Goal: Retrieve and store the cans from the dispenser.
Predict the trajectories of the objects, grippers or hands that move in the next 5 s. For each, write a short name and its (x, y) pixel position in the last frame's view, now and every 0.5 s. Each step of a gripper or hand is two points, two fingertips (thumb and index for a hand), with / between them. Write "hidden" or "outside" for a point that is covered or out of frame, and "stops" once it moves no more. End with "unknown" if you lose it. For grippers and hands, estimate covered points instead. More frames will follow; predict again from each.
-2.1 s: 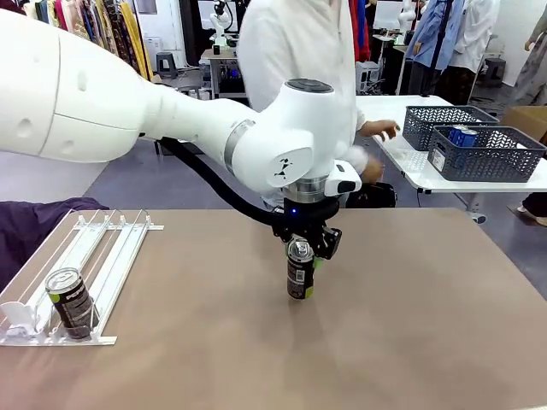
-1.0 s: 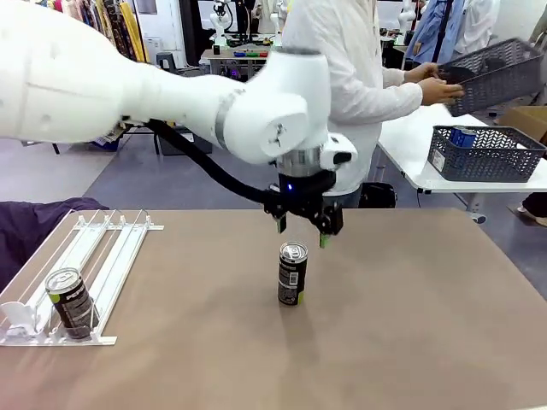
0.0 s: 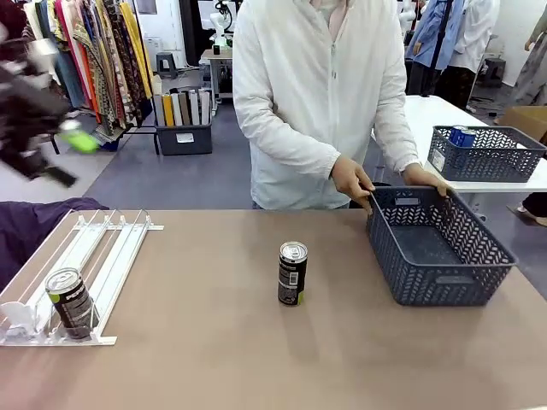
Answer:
black and green soda can: (292, 273) (292, 273) (292, 273) (292, 273) (292, 273) (292, 273) (310, 259) (391, 208) (441, 225) stops
dark gray plastic basket: (438, 245) (448, 258) stops
hand on the left: (373, 189)/(371, 202) (370, 191)/(369, 204) (239, 222)/(232, 235) (232, 224)/(226, 237) (237, 224)/(230, 237) (279, 237)/(265, 249) (326, 233)/(309, 246) (396, 179)/(393, 199) (436, 208)/(443, 223) (351, 211)/(353, 225) (266, 215)/(262, 227)
hand on the right: (427, 184)/(445, 195) (423, 193)/(450, 191) (344, 211)/(352, 221) (335, 214)/(342, 226) (340, 214)/(347, 226) (354, 211)/(360, 221) (370, 208)/(375, 217) (386, 209)/(391, 219) outside outside (359, 205)/(367, 212)
robot's left gripper: (94, 156)/(79, 186) (13, 176)/(22, 219) (15, 173)/(22, 216) (13, 173)/(21, 216) (26, 191)/(16, 228) (59, 231)/(5, 237) (58, 232)/(4, 237) (72, 247)/(20, 252) (90, 280)/(39, 285) (96, 295)/(47, 298) (95, 292)/(48, 296)

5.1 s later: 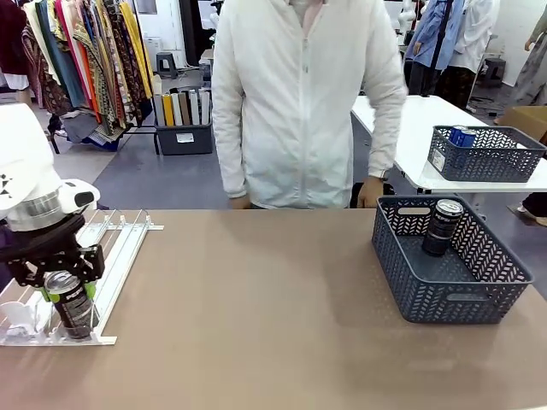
black and green soda can: (73, 304) (71, 302) (50, 273) (40, 235) (123, 233) (206, 232) (262, 237) (279, 249) (293, 260) stops
hand on the left: (250, 215)/(244, 227) (243, 218)/(236, 231) (239, 220)/(232, 232) (239, 219)/(233, 232) (253, 218)/(247, 231) (267, 216)/(261, 229) (273, 215)/(268, 228) (269, 215)/(263, 228) (268, 214)/(262, 226) (279, 209)/(271, 221) (290, 205)/(281, 216)
hand on the right: (359, 205)/(367, 212) (344, 208)/(351, 218) (340, 209)/(346, 220) (342, 208)/(349, 220) (349, 209)/(355, 220) (356, 209)/(361, 220) stops
robot's left gripper: (93, 295)/(51, 298) (89, 299)/(56, 301) (77, 279)/(43, 281) (25, 219)/outside (29, 224)/outside (141, 206)/(109, 205) (292, 250)/(267, 240) (304, 266)/(282, 255) (306, 264)/(282, 252) (311, 258)/(276, 242) (276, 207)/(236, 200)

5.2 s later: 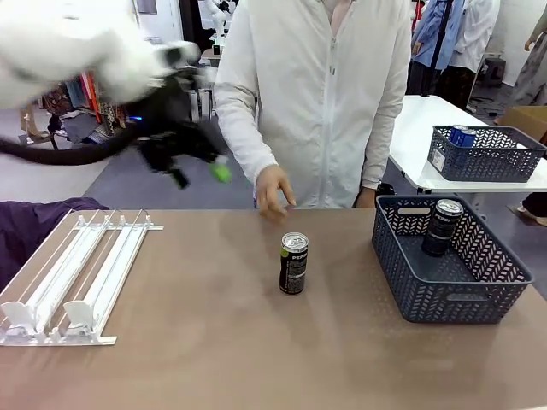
black and green soda can: (442, 227) (442, 227) (442, 227) (442, 227) (442, 227) (442, 227) (441, 219) (434, 177) (428, 135) (428, 94) (416, 121)
black and green soda can: (294, 263) (340, 217) (395, 221) (408, 226) (409, 226) (409, 226) (409, 218) (410, 179) (411, 140) (427, 98) (417, 126)
dark gray plastic basket: (448, 258) (448, 258) (448, 258) (448, 258) (448, 258) (448, 258) (448, 248) (450, 199) (451, 150) (461, 96) (434, 126)
hand on the left: (295, 203)/(285, 214) (338, 179)/(332, 194) (407, 201)/(397, 217) (357, 179)/(356, 186) (276, 211)/(270, 219) (289, 216)/(283, 228) (348, 189)/(349, 202) (375, 159)/(381, 172) (402, 128)/(412, 141) (440, 89)/(450, 97) (424, 117)/(429, 128)
hand on the right: (357, 208)/(362, 220) (364, 206)/(369, 215) outside (382, 207)/(386, 217) (386, 212)/(391, 222) (391, 209)/(396, 218) (408, 182)/(416, 188) (405, 147)/(414, 150) (403, 111)/(413, 112) (407, 73)/(420, 71) outside
robot's left gripper: (224, 184)/(189, 190) (58, 200)/(46, 233) (41, 197)/(31, 234) stops

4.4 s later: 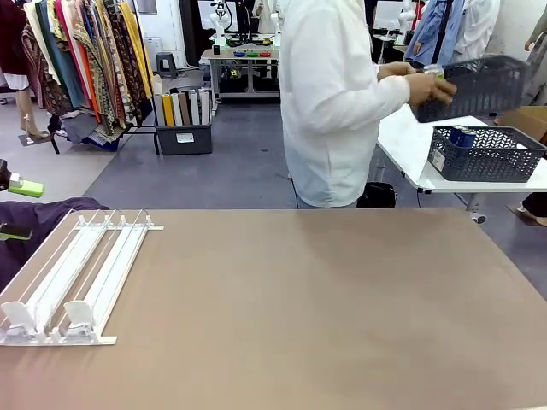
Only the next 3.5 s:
black and green soda can: (432, 87) (414, 120) (425, 124) stops
black and green soda can: (430, 91) (414, 126) (430, 128) stops
dark gray plastic basket: (469, 89) (429, 125) (453, 129) stops
hand on the left: (444, 82)/(456, 90) (424, 115)/(429, 125) (426, 126)/(428, 139) (338, 189)/(334, 201) (293, 210)/(286, 222) (215, 221)/(209, 233) (227, 224)/(221, 236) (226, 224)/(220, 236)
hand on the right: (407, 73)/(420, 71) outside (406, 111)/(417, 107) (363, 164)/(365, 170) (356, 186)/(358, 196) (317, 208)/(323, 219) (340, 208)/(347, 220) (337, 211)/(343, 222)

